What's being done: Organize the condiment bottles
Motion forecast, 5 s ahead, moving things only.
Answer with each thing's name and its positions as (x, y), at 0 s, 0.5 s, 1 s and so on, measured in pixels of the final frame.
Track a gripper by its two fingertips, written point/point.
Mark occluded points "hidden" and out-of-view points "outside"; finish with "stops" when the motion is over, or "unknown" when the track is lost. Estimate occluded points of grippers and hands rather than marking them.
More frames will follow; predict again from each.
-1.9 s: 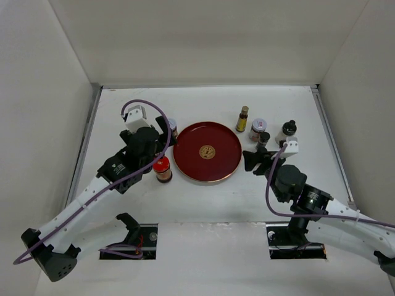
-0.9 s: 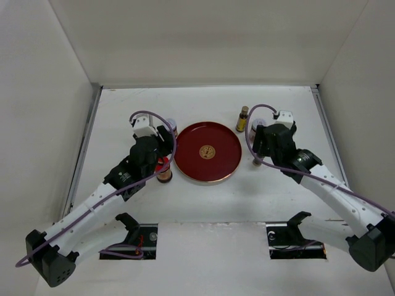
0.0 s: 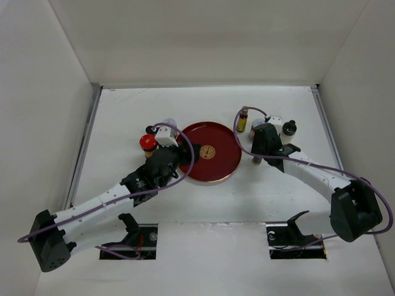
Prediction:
black-capped spice shaker: (259, 155) hidden (209, 122) stops
red-lidded sauce jar: hidden (162, 169) (162, 169) (162, 169) (162, 169) (162, 169) (163, 169) (171, 153) (187, 137) (192, 128) (193, 125)
robot's left gripper: (185, 144)/(199, 144) (172, 141)/(186, 139) (149, 148)/(164, 143) (144, 161)/(167, 156) (147, 162)/(172, 161) (152, 161)/(175, 161) (154, 163)/(171, 161) (161, 145)/(178, 144) (179, 132)/(194, 132) (186, 123)/(201, 123) (185, 118)/(200, 118)
robot's right gripper: (255, 148)/(265, 149) (226, 121)/(236, 121) (205, 117)/(213, 116) (200, 118)/(216, 116) (210, 118)/(230, 116) (225, 140)/(244, 139) (224, 141)/(243, 140) (224, 142)/(243, 141) (229, 139)/(247, 139) stops

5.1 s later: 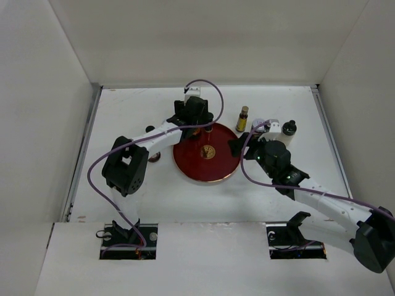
yellow-labelled bottle: (242, 119) (242, 119) (242, 119) (242, 119) (242, 119) (242, 119) (239, 117) (228, 122) (222, 124) stops
robot's left gripper: (185, 116)/(202, 116) (177, 107)/(200, 104) (185, 129)/(194, 128) (184, 147)/(195, 146) (185, 147)/(196, 147) (183, 147)/(194, 146) (183, 147)/(194, 146) (181, 147)/(193, 146) (181, 147)/(193, 146) (179, 148)/(191, 146) (169, 126)/(183, 122)
robot's right gripper: (229, 140)/(247, 140) (240, 140)/(244, 140) (243, 119)/(255, 121) (242, 105)/(255, 106) (241, 107)/(252, 108) (242, 108)/(249, 108) (240, 105)/(247, 105) (223, 110)/(229, 110) (216, 113)/(225, 112) (216, 111)/(232, 110) (237, 136)/(243, 137)

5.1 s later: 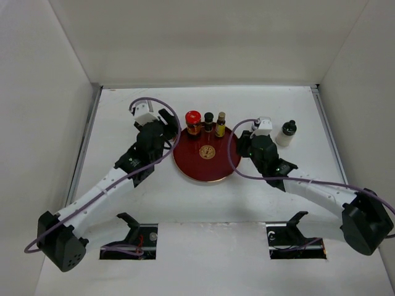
red-lidded sauce jar: hidden (149, 148) (149, 148) (149, 148) (149, 148) hidden (204, 138) (206, 135) stops
robot's left gripper: (161, 123)/(176, 118) (140, 143)/(160, 134) (139, 147)/(159, 139) (141, 146)/(156, 141) (137, 149)/(153, 143) (183, 134)/(200, 133) (197, 133)/(213, 134) (197, 125)/(217, 126) (197, 115)/(220, 115) (173, 138)/(184, 136) (162, 152)/(173, 149)
robot's right gripper: (235, 140)/(243, 140) (227, 138)/(243, 138) (226, 139)/(242, 139) (225, 140)/(242, 140) (225, 140)/(242, 140) (232, 138)/(249, 140) (239, 138)/(255, 141) (239, 137)/(255, 140) (247, 136)/(254, 138) (257, 133)/(273, 139) (259, 133)/(273, 137)

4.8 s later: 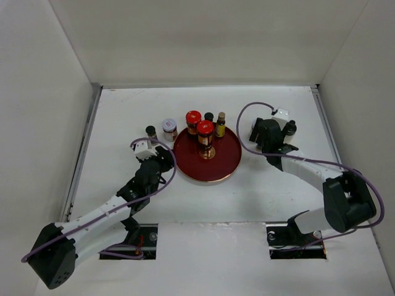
black-capped spice shaker: (262, 141) hidden hidden (218, 140) stops
robot's left gripper: (161, 153)/(172, 150) (161, 153)/(173, 149) (158, 154)/(171, 149) (158, 155)/(170, 149) (156, 155)/(169, 150) (157, 135)/(172, 129) (162, 132)/(179, 127) (162, 128)/(180, 124) (161, 128)/(177, 124) (163, 128)/(176, 125) (166, 125)/(181, 122)
robot's right gripper: (256, 132)/(273, 137) (261, 133)/(271, 136) (233, 123)/(243, 124) (217, 132)/(227, 131) (214, 135)/(229, 135) (224, 132)/(243, 133) (226, 137)/(244, 138) stops

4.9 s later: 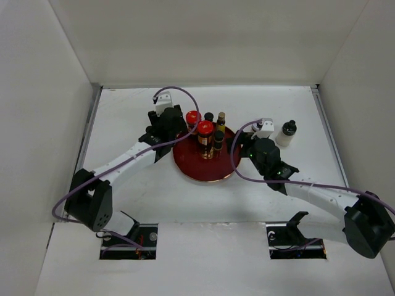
white-lidded jar: (257, 129) (257, 129) (257, 129) (257, 129) (257, 129) (257, 129) (255, 133) (234, 141) stops
robot's left gripper: (164, 123)/(178, 120) (179, 135)/(194, 134) (181, 138)/(197, 137) (173, 136)/(195, 133) (168, 145)/(175, 143) (166, 150)/(173, 148) (167, 150)/(174, 148) (165, 150)/(173, 148) (161, 150)/(170, 147) (148, 140)/(166, 132) (143, 135)/(159, 127)
robot's right gripper: (227, 138)/(245, 139) (228, 137)/(246, 138) (228, 137)/(246, 138) (230, 136)/(247, 138) (251, 129)/(267, 134) (252, 123)/(271, 128) (252, 127)/(266, 130) (229, 134)/(244, 135) (224, 136)/(242, 138) (240, 138)/(249, 139) (237, 140)/(251, 142)

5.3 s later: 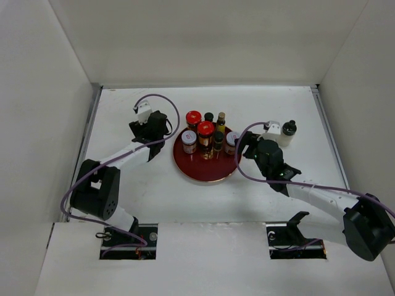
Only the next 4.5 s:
robot's left gripper: (142, 133)/(157, 126) (145, 130)/(154, 127) (152, 132)/(162, 129) (174, 148)/(184, 147) (179, 154)/(190, 153) (172, 155)/(194, 154) (151, 150)/(170, 142) (145, 161)/(159, 151) (148, 161)/(162, 150) (148, 161)/(162, 151)
robot's right gripper: (235, 139)/(250, 141) (235, 140)/(250, 142) (235, 140)/(250, 142) (238, 139)/(252, 141) (238, 139)/(253, 141) (239, 137)/(255, 139) (259, 131)/(268, 133) (282, 126)/(301, 136) (280, 128)/(296, 135) (276, 129)/(290, 135)

